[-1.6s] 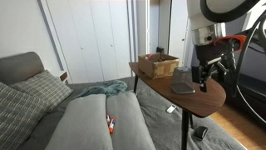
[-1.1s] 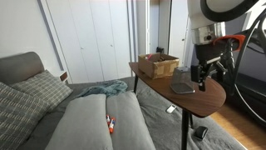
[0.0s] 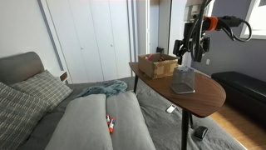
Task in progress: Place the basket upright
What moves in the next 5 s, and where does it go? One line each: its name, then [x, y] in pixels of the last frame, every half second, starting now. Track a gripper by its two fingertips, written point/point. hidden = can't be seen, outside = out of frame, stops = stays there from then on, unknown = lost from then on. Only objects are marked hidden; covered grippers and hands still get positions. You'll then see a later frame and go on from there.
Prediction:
silver mesh basket: [183, 80] [183, 80] [183, 80] [183, 80] [183, 80] [183, 80] [185, 80] [185, 76] [183, 75] [180, 75] [177, 75]
gripper: [198, 62]/[180, 64] [195, 62]/[179, 66] [195, 64]/[179, 68] [192, 65]/[178, 69] [191, 68]/[177, 72] [190, 71]/[176, 74] [190, 71]/[179, 74] [191, 65]/[183, 68] [188, 66]/[183, 68] [186, 67]/[182, 70] [183, 67]/[178, 70]

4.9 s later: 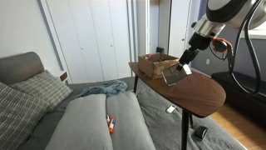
silver mesh basket: [176, 75] [179, 76] [182, 78] [184, 80] [184, 80] [184, 80] [184, 80] [185, 80] [183, 77] [182, 75] [183, 74]
gripper: [184, 67]/[178, 70] [185, 68]/[179, 71] [186, 68]/[179, 71] [188, 66]/[179, 68] [190, 59]/[174, 62] [189, 63]/[172, 64] [187, 65]/[170, 67] [188, 69]/[175, 72] [187, 68]/[183, 69] [187, 64]/[186, 64] [187, 62]/[186, 62]

